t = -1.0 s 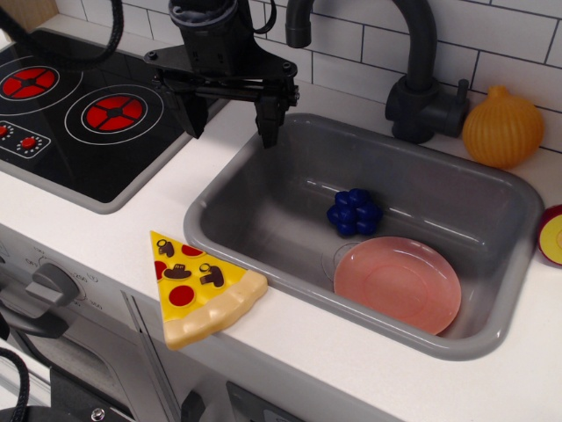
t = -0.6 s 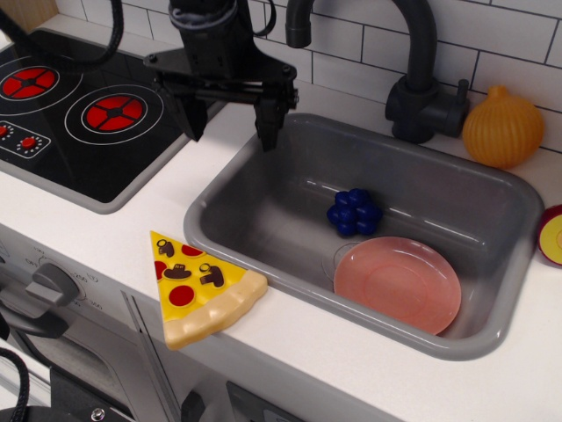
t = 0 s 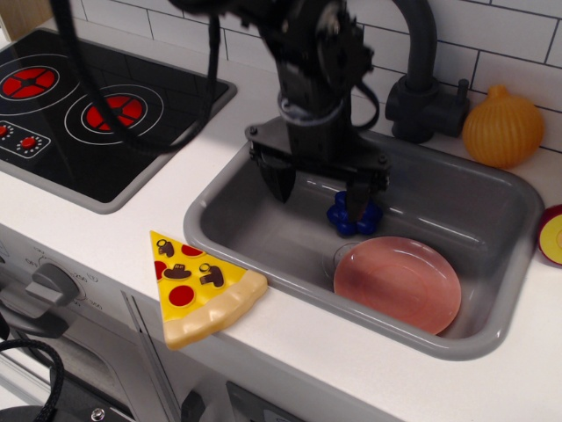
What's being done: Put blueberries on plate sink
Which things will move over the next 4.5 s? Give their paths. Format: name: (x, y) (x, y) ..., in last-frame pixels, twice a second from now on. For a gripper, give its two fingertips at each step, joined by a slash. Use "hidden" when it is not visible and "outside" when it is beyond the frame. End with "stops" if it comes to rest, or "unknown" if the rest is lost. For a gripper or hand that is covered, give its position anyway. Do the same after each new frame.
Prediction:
blue toy blueberries: (355, 212) (355, 212) (355, 212) (353, 212) (350, 212) (354, 191) (354, 201) (384, 255) (393, 283) (401, 287)
black robot gripper: (283, 201)/(356, 220) (313, 204)/(384, 221) (328, 207)/(396, 223) (320, 210)/(387, 222) (326, 211)/(378, 220) (329, 190)/(382, 198) (326, 201)/(385, 209) (354, 252)/(417, 263) (357, 268)/(429, 284) (336, 192)/(417, 200)

